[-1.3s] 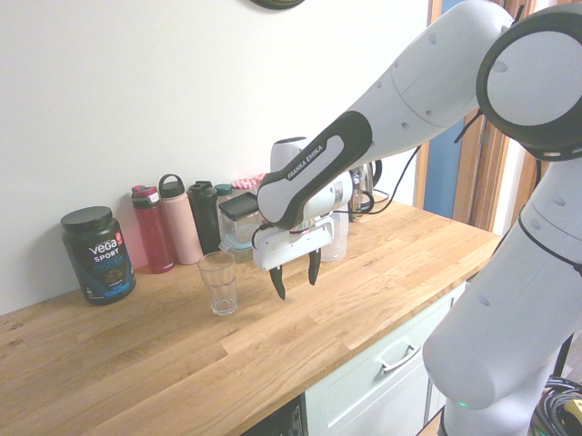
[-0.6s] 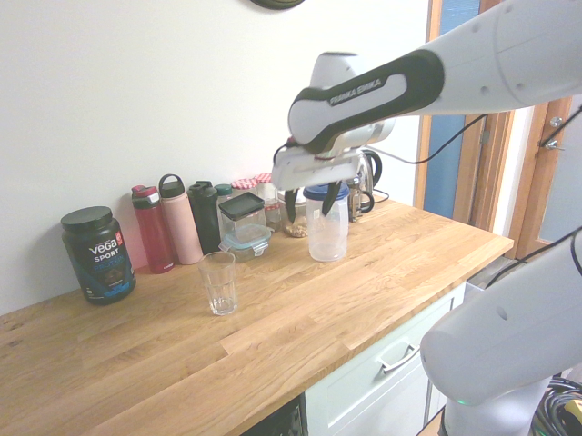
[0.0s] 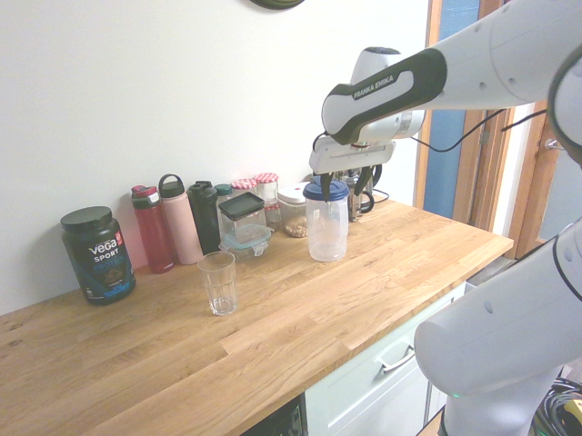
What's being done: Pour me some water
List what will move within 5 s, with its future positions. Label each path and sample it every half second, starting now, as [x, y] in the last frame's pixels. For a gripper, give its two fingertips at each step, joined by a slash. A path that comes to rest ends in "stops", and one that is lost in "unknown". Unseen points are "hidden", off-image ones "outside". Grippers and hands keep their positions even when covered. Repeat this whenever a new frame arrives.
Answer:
clear plastic pitcher with blue lid: [327, 221] [327, 221] [327, 221] [327, 220] [325, 215] [323, 209] [315, 210] [291, 229] [277, 239] [277, 236] [275, 233]
robot gripper: [326, 201]/[356, 195] [325, 212]/[354, 206] [324, 222]/[352, 214] [329, 220]/[349, 214] [333, 212]/[349, 205] [336, 205]/[349, 197] [332, 202]/[341, 194] [311, 214]/[312, 204] [294, 219]/[292, 209] [287, 214]/[283, 205] [281, 210]/[276, 202]

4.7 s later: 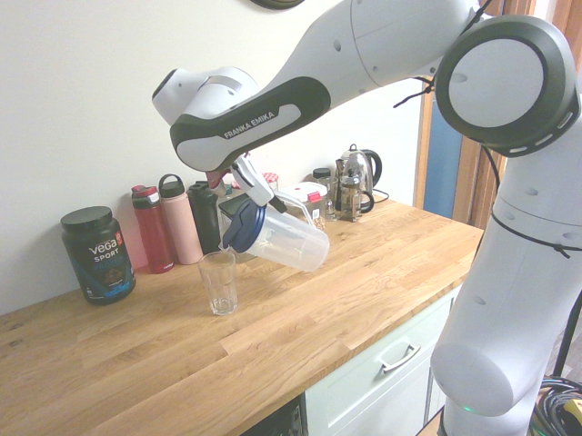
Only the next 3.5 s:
clear plastic pitcher with blue lid: [276, 234] [273, 232] [270, 230] [277, 198] [297, 193] [323, 205] [340, 217] [341, 224]
robot gripper: [284, 212]/[279, 203] [278, 209]/[273, 201] [272, 207]/[267, 199] [292, 173]/[289, 165] [316, 173]/[320, 164] [341, 195]/[352, 187] [357, 214]/[370, 205] [358, 221]/[371, 209]

